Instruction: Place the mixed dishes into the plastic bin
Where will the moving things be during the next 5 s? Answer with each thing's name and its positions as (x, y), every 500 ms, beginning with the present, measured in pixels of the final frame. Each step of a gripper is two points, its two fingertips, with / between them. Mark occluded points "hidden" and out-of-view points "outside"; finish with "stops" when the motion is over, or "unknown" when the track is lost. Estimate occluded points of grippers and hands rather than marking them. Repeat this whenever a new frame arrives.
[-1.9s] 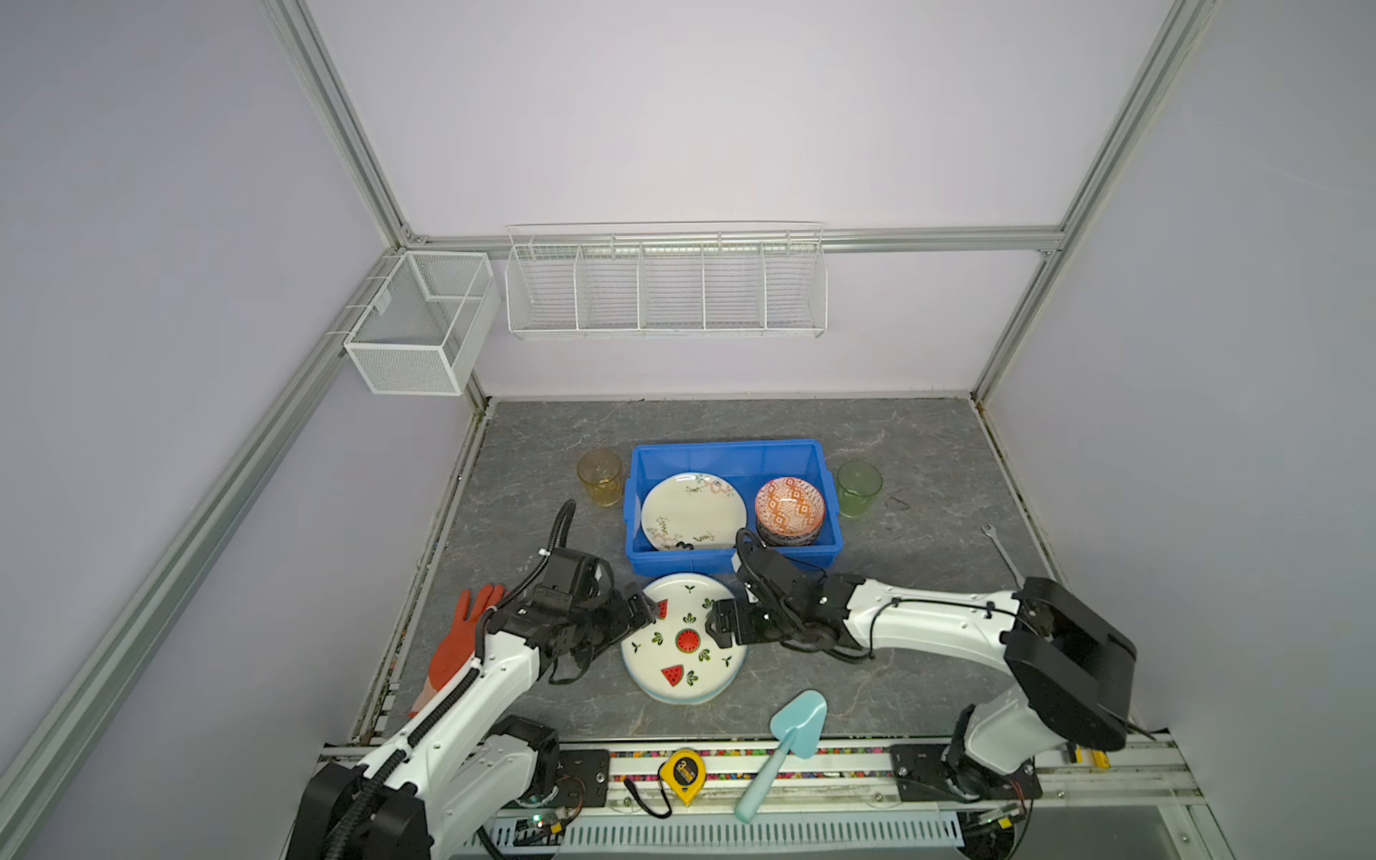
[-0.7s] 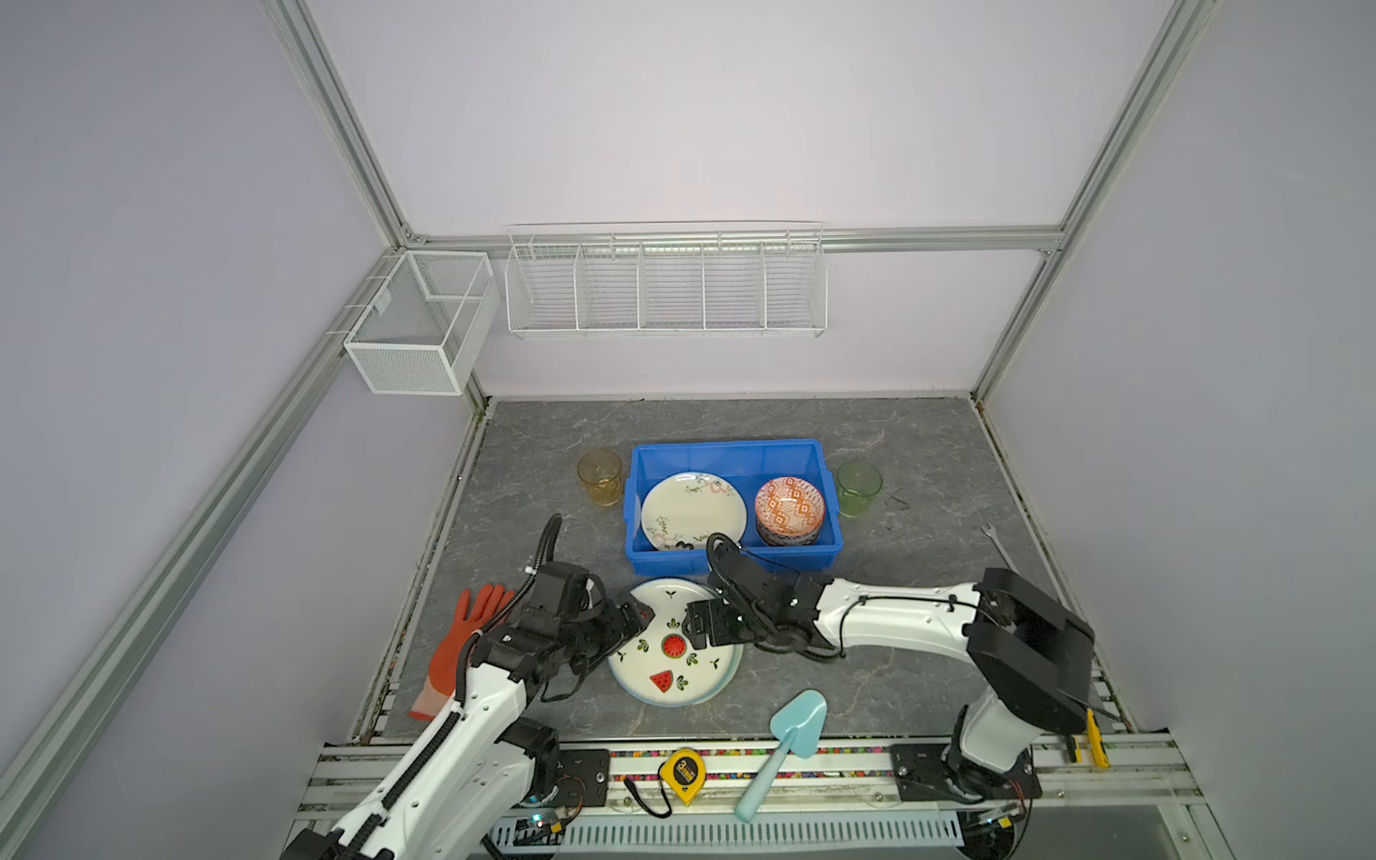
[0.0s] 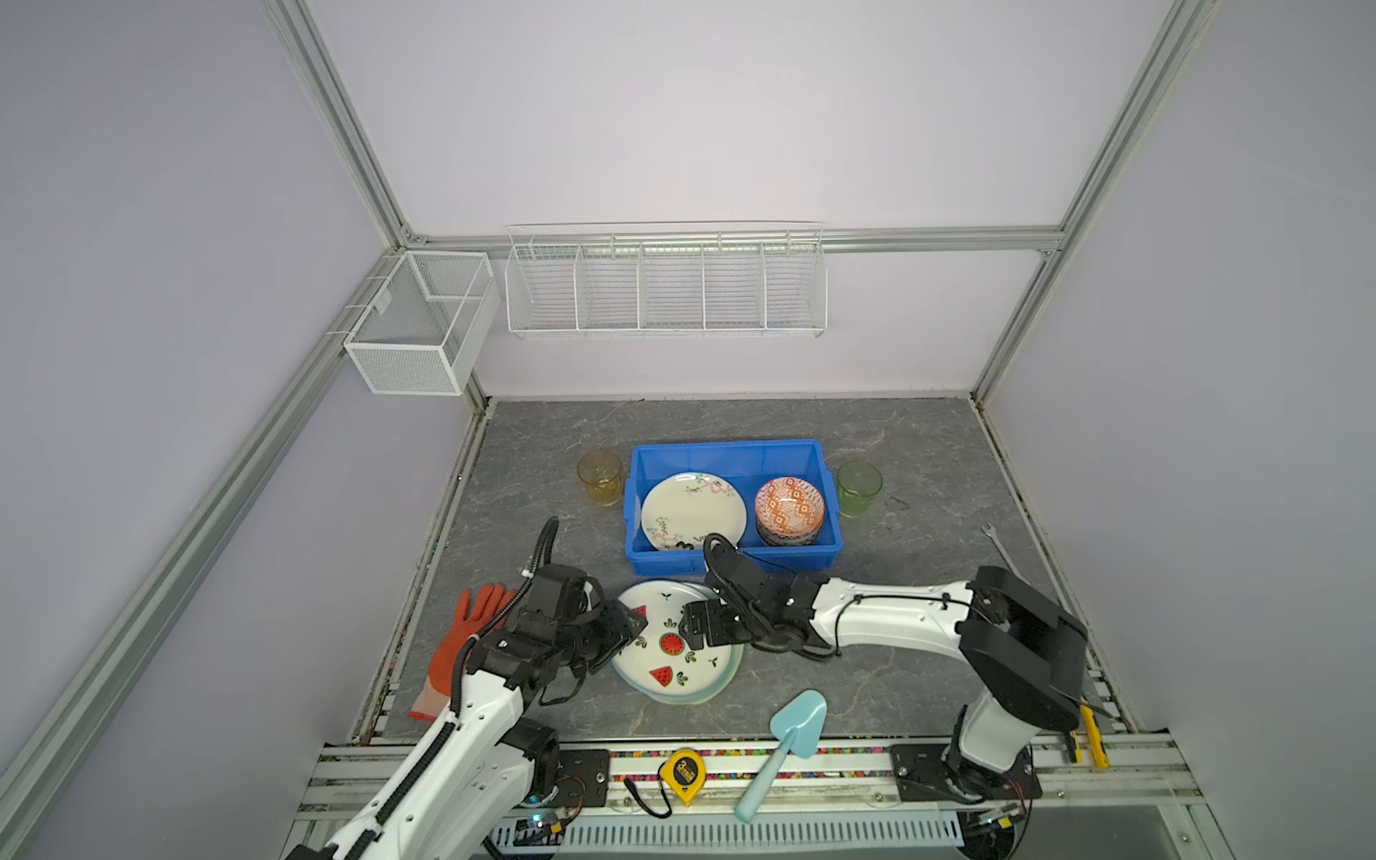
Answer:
white watermelon-pattern plate: (671, 639) (675, 636) (677, 635) (679, 633) (679, 632) (685, 623) (700, 613) (719, 594) (738, 580) (750, 570) (756, 562)
robot's left gripper: (624, 642)/(646, 622) (628, 635)/(642, 622) (633, 632)/(639, 627) (634, 632)/(638, 628) (635, 631)/(639, 627) (638, 617)/(643, 613) (655, 603)/(659, 600) (673, 582)/(677, 579) (694, 564)/(697, 562) (706, 554)/(709, 552) (712, 548)/(715, 546)
robot's right gripper: (681, 627)/(724, 622) (684, 627)/(727, 622) (685, 619)/(728, 614) (687, 617)/(729, 612) (697, 602)/(739, 598) (711, 598)/(752, 595) (730, 590)/(768, 590) (771, 585)/(805, 593) (775, 583)/(799, 594) (789, 570)/(799, 577) (802, 560)/(807, 564)

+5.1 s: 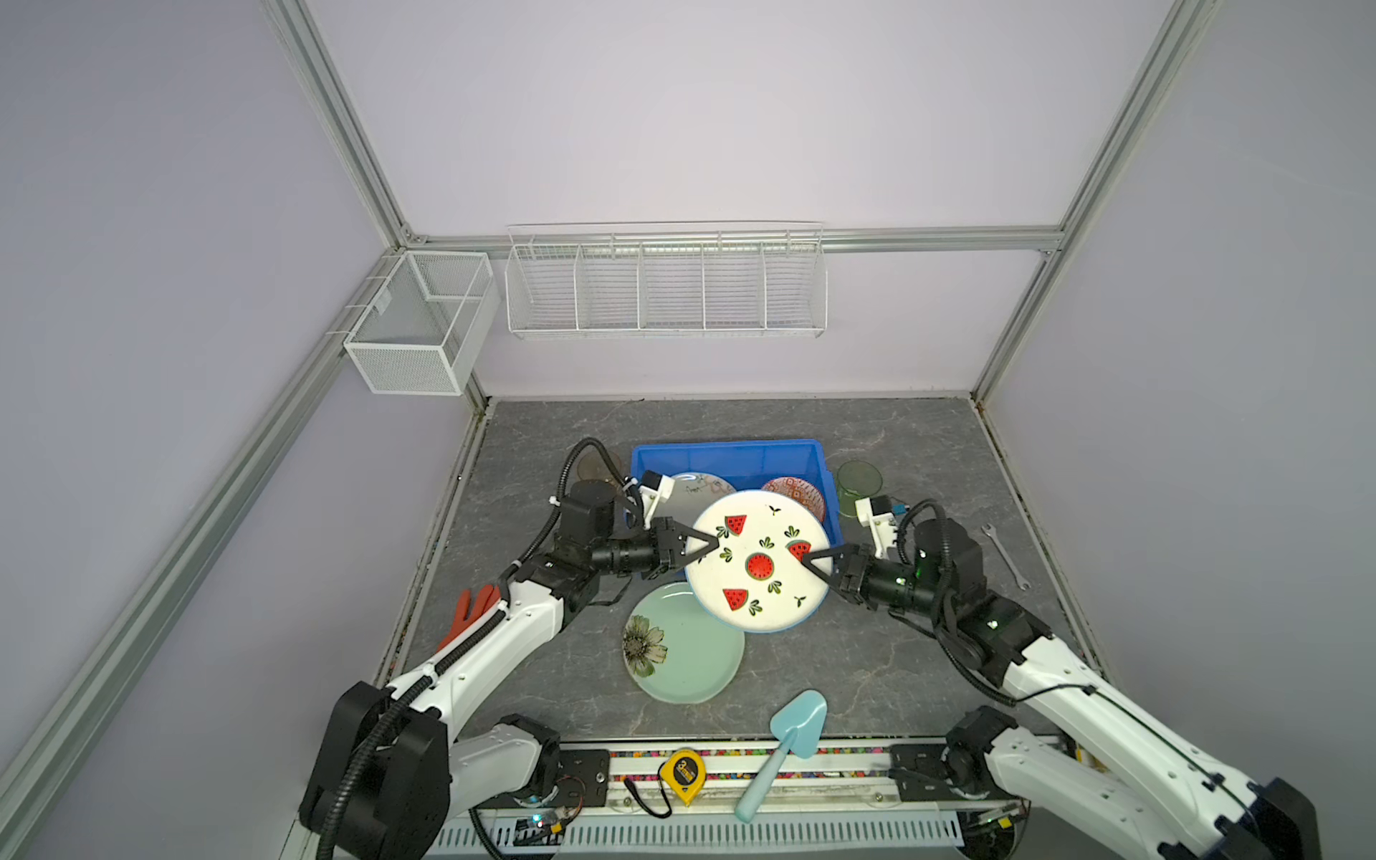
white watermelon-pattern plate: (757, 561) (762, 555) (762, 550) (745, 530) (723, 504) (705, 488) (699, 487) stops
robot's left gripper: (714, 547)/(716, 545) (717, 540)/(720, 538) (709, 544)/(727, 531) (667, 555)/(698, 544) (620, 593)/(657, 579) (595, 635)/(634, 617) (576, 651)/(617, 630) (573, 651)/(614, 629) (581, 640)/(623, 618) (591, 628)/(635, 608) (597, 623)/(642, 605)
robot's right gripper: (804, 559)/(808, 562) (811, 552)/(812, 554) (812, 542)/(814, 544) (791, 514)/(793, 516) (766, 484)/(769, 485) (735, 462)/(738, 462) (732, 461)/(735, 461) (733, 469)/(736, 469) stops

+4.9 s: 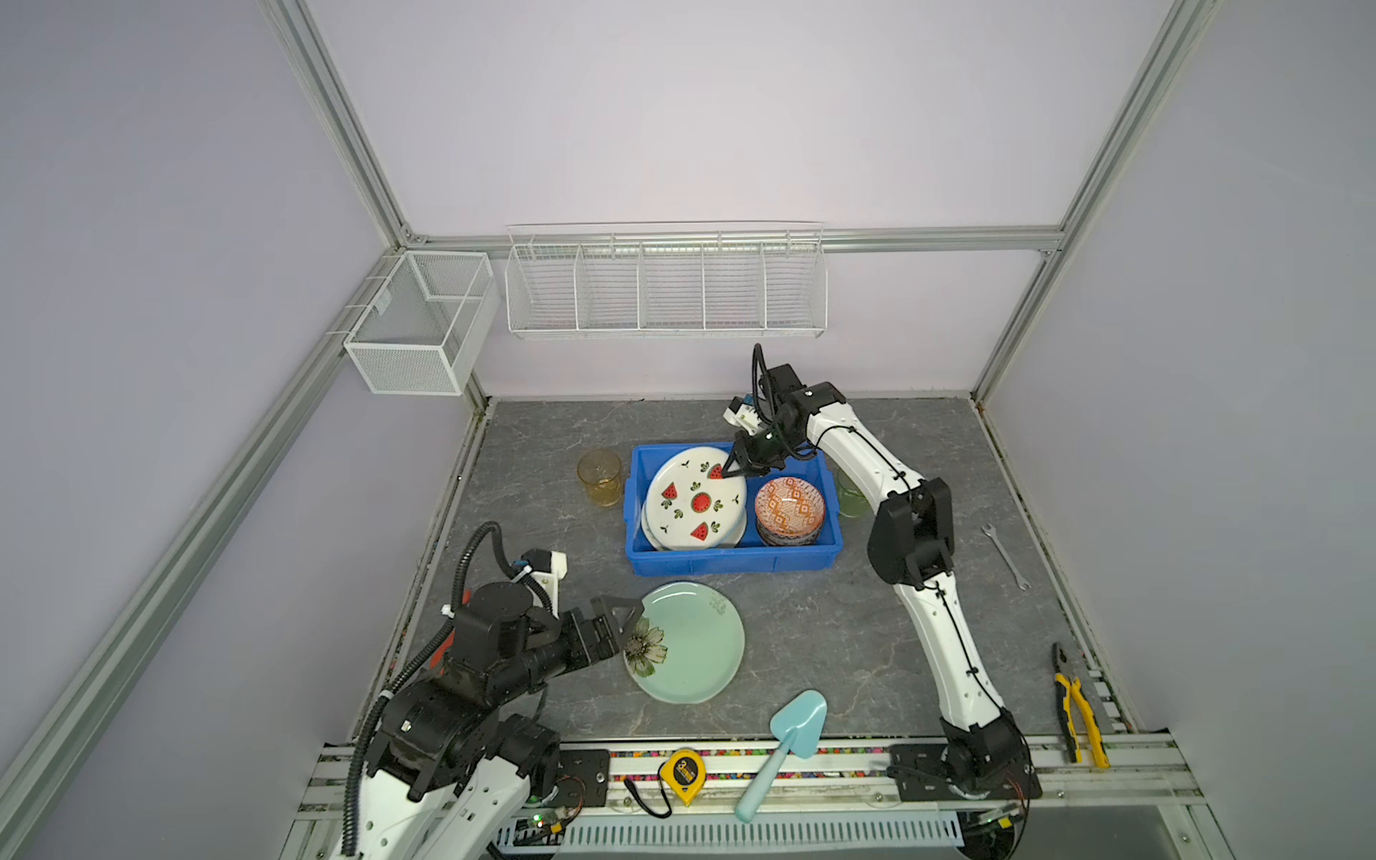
robot's left gripper: (596, 624)/(640, 605) (601, 620)/(645, 601) (606, 615)/(650, 597) (611, 612)/(655, 594) (612, 611)/(656, 593) (613, 611)/(656, 593) (618, 606)/(661, 588) (622, 601)/(667, 581) (601, 601)/(653, 578) (603, 627)/(654, 601) (606, 647)/(656, 622)
robot's right gripper: (724, 472)/(727, 472) (725, 471)/(729, 471) (727, 479)/(733, 479) (725, 485)/(733, 485) (724, 485)/(735, 485) (728, 484)/(740, 483) (734, 461)/(748, 459) (756, 448)/(772, 444) (785, 498)/(820, 487) (781, 561)/(815, 548) (741, 608)/(777, 598)

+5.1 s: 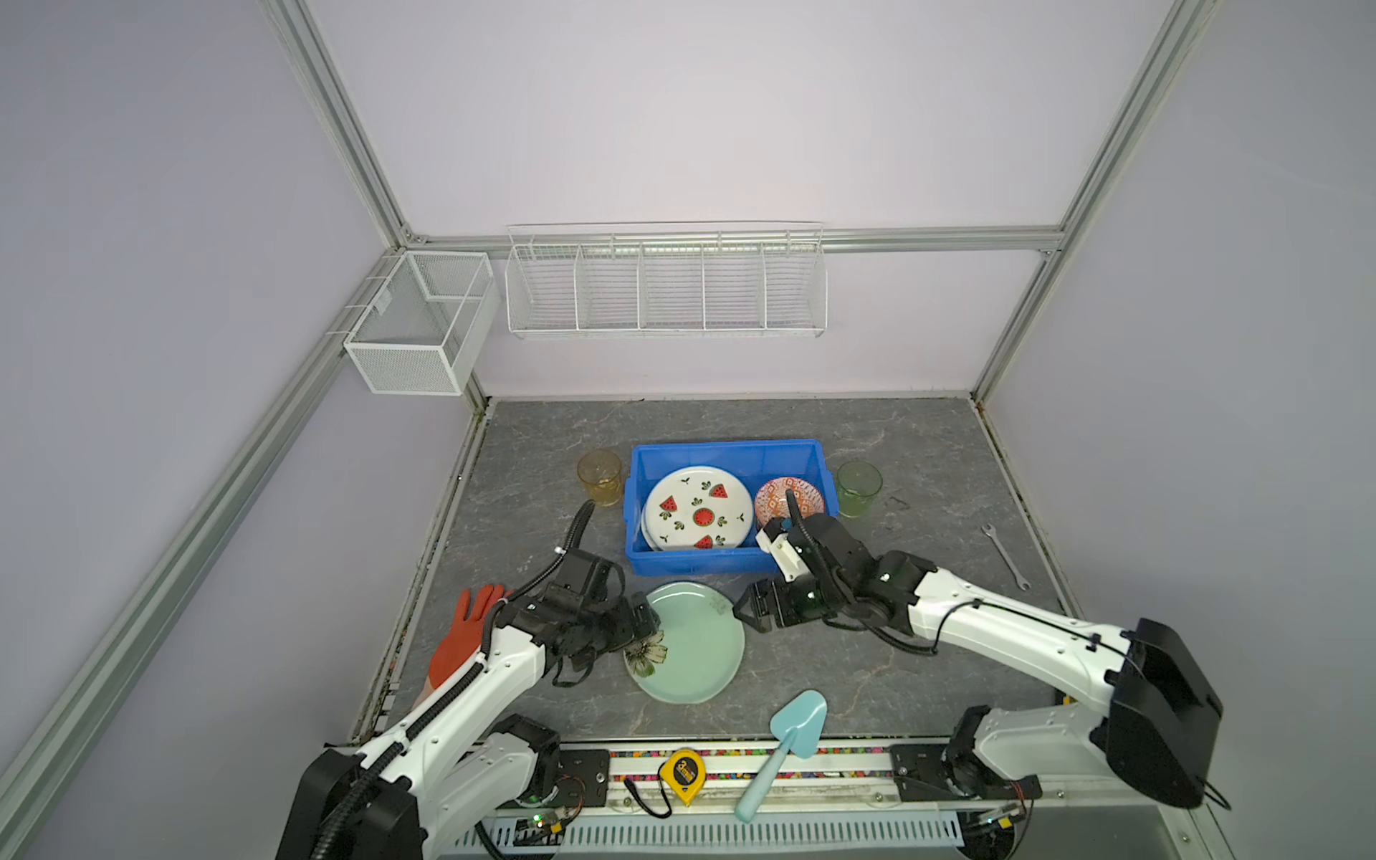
green flower plate: (684, 643) (684, 643) (682, 645) (678, 645) (676, 643) (675, 643) (677, 638) (687, 632) (714, 611) (743, 577) (760, 573)
robot's left gripper: (607, 647)/(657, 622) (626, 649)/(672, 624) (632, 652)/(674, 625) (627, 659)/(665, 626) (629, 653)/(658, 624) (632, 654)/(651, 634) (636, 651)/(640, 647) (642, 642)/(646, 639) (670, 611)/(673, 608) (699, 568)/(701, 567) (717, 554)/(720, 554)
robot's right gripper: (737, 609)/(773, 600) (721, 623)/(760, 619) (693, 628)/(732, 624) (683, 625)/(723, 621) (679, 626)/(719, 621) (679, 627)/(719, 621) (680, 627)/(720, 620) (688, 623)/(729, 617) (728, 586)/(767, 583) (798, 568)/(830, 569) (809, 575)/(832, 578)

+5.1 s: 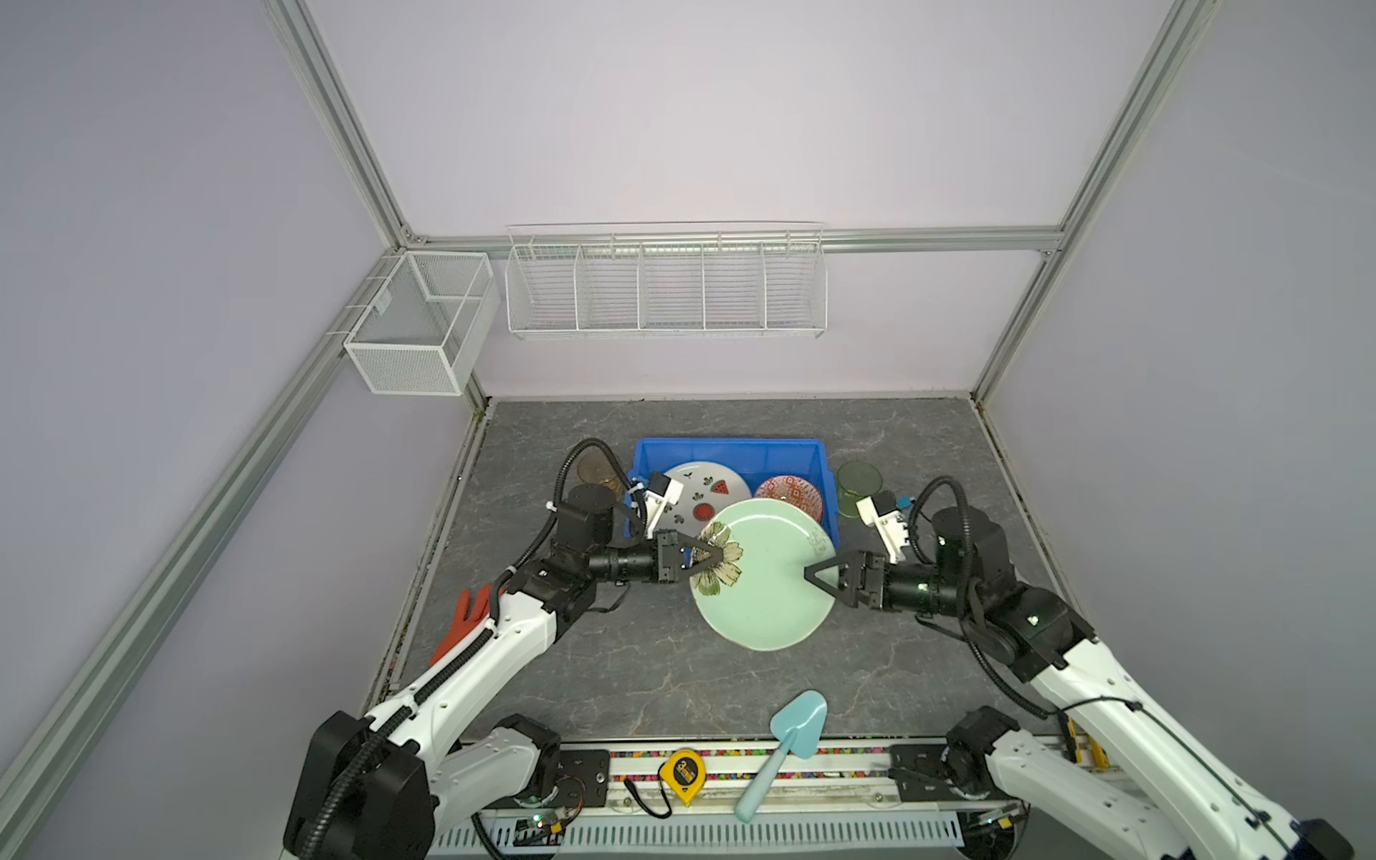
green flower plate: (763, 574) (763, 572) (764, 568) (765, 553) (748, 527) (728, 498) (713, 485) (705, 488) (701, 491) stops
robot's left gripper: (718, 555)/(720, 555) (717, 553)/(719, 553) (716, 552)/(719, 552) (684, 550)/(714, 551) (615, 573)/(654, 567) (591, 605)/(634, 596) (581, 616)/(627, 605) (574, 624)/(621, 613) (576, 621)/(623, 610) stops
robot's right gripper: (808, 574)/(828, 577) (804, 570)/(812, 572) (811, 568)/(813, 568) (814, 543)/(815, 543) (792, 508)/(794, 508) (767, 479)/(769, 479) (746, 461)/(748, 461) (738, 466)/(740, 466) (733, 471)/(735, 471) stops

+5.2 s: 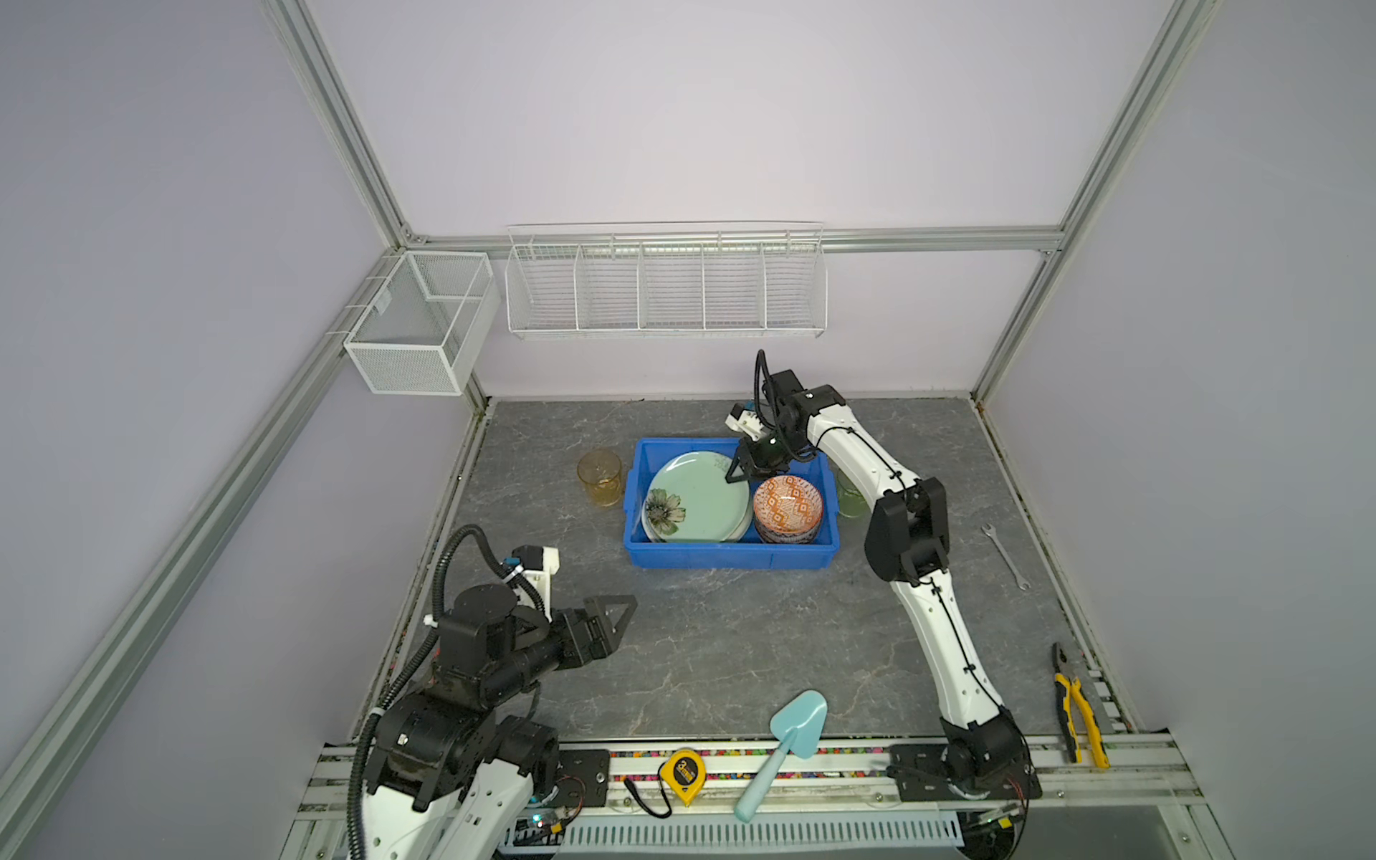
robot's left gripper: (587, 612)/(633, 600) (599, 602)/(641, 589) (608, 589)/(649, 575) (611, 574)/(654, 554) (612, 544)/(658, 523) (587, 517)/(635, 491) (552, 480)/(598, 462) (564, 487)/(595, 475) (574, 485)/(595, 478) (582, 482)/(591, 479) (584, 488)/(587, 488)
robot's right gripper: (728, 477)/(734, 477) (730, 479)/(737, 479) (736, 480)/(743, 480) (766, 433)/(779, 431) (788, 485)/(825, 483) (811, 534)/(849, 533) (840, 560)/(881, 559) (868, 581)/(914, 581) (883, 594)/(930, 597) (881, 596)/(929, 599) (862, 582)/(907, 584)

